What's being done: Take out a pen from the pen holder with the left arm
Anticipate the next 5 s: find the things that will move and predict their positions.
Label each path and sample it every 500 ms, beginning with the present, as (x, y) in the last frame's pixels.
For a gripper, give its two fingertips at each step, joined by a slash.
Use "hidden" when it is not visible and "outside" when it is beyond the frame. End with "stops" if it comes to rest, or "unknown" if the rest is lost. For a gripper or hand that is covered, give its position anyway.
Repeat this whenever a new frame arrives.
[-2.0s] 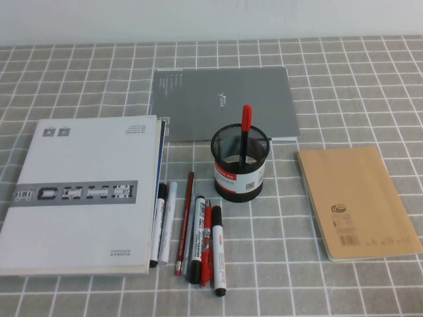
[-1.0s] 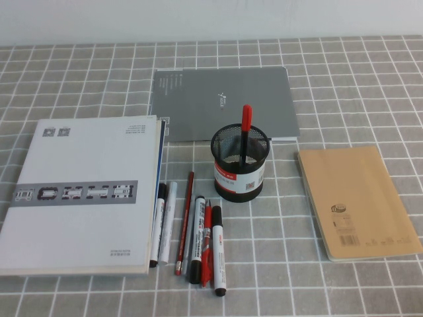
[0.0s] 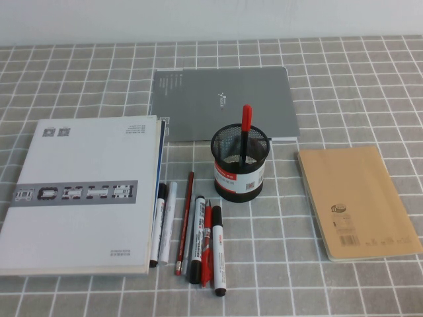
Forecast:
black robot gripper: outside outside outside outside (100, 148)/(106, 149) (129, 125)/(135, 127) (160, 90)/(200, 106) (215, 101)/(250, 117) (250, 103)/(282, 120) (236, 89)/(269, 104) (210, 95)/(244, 104)

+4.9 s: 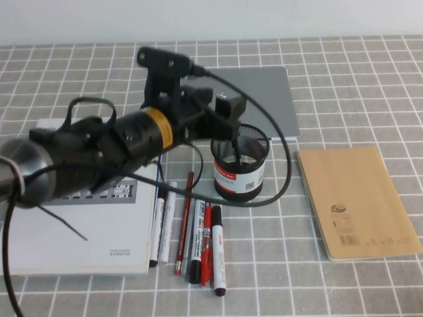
black pen with red cap: (236, 148) (236, 148) (237, 148) (236, 147) (238, 147) (239, 147) (239, 146) (237, 131) (197, 106) (173, 131) (176, 188)
black robot gripper: (210, 92)/(243, 102) (214, 104)/(246, 113) (223, 107)/(243, 113) (234, 87)/(245, 91) (223, 79)/(246, 87) (218, 93)/(253, 102) (230, 105)/(252, 109) (237, 89)/(250, 91) (202, 50)/(214, 53) (178, 69)/(190, 73) (180, 130)/(190, 135)

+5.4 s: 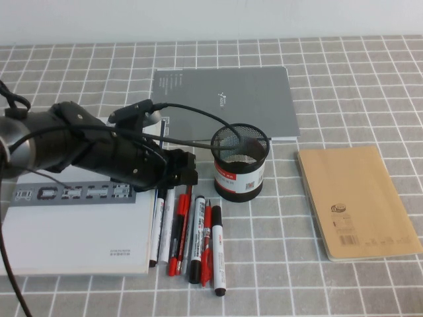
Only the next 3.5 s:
black robot gripper: (182, 180)/(191, 185) (157, 108)/(165, 109) (102, 168)/(110, 172) (60, 191)/(68, 194) (18, 213)/(27, 215) outside outside outside

